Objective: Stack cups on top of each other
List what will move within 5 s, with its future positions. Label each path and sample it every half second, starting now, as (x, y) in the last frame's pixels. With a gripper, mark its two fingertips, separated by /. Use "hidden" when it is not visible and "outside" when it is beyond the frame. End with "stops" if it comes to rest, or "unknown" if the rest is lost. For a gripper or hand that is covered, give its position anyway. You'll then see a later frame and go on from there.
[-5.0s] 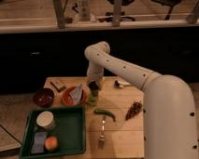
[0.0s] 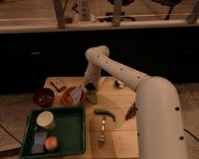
green cup: (91, 90) (91, 90) (91, 90) (92, 91) (93, 91) (94, 93) (94, 94) (93, 95) stops
robot's right gripper: (90, 90)/(88, 90) (90, 90)/(88, 90) (90, 91)/(89, 90) (91, 91)/(89, 90) (92, 91)/(91, 91) (98, 94)/(87, 91) (102, 95)/(83, 90) (102, 96)/(83, 90) (102, 95)/(84, 90) (102, 94)/(83, 89) (101, 93)/(82, 88)

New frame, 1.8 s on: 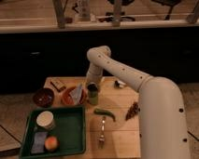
green cup: (93, 91) (94, 92) (94, 93) (94, 94) stops
robot's right gripper: (91, 91)/(90, 91) (96, 93)/(89, 91) (101, 95)/(84, 90) (102, 96)/(83, 90) (102, 96)/(84, 90) (102, 95)/(84, 89) (101, 93)/(82, 88) stops

